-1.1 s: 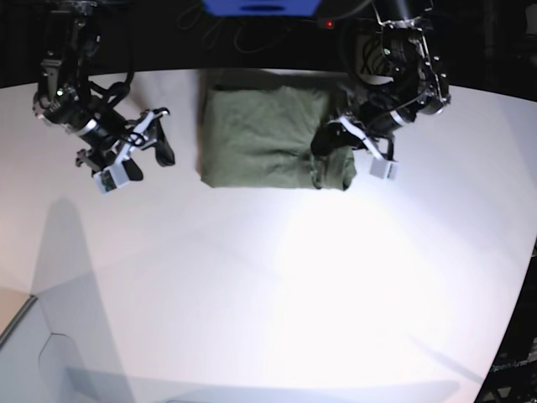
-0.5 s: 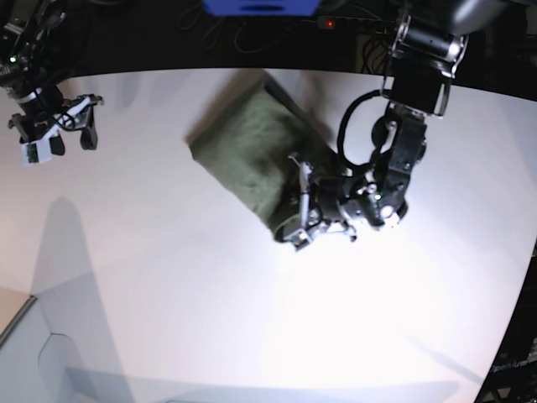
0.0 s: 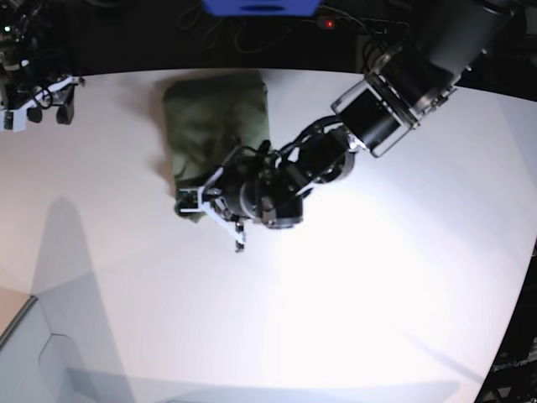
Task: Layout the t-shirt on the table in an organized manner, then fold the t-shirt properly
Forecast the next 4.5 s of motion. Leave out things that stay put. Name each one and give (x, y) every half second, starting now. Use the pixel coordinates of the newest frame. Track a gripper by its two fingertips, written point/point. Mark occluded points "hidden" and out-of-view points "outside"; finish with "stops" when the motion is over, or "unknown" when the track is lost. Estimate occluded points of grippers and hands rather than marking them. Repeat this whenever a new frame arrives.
olive green t-shirt: (218, 144) (219, 145) (222, 150) stops
robot's left gripper: (215, 194)/(215, 186) (211, 196)/(213, 186) (223, 235)/(223, 197) (232, 307)/(220, 266) (436, 272)/(436, 272) (506, 174)/(506, 174) (513, 160)/(513, 160) (478, 82)/(478, 82) (394, 34)/(394, 34) (369, 29)/(369, 29)
robot's right gripper: (69, 123)/(43, 122) (73, 117)/(46, 116) (74, 117)/(47, 116) (76, 117)/(49, 116) (172, 137)/(171, 138) (240, 110)/(239, 111) (221, 127)/(220, 127) (96, 96)/(95, 97) (96, 34)/(95, 33) (154, 18)/(153, 17)

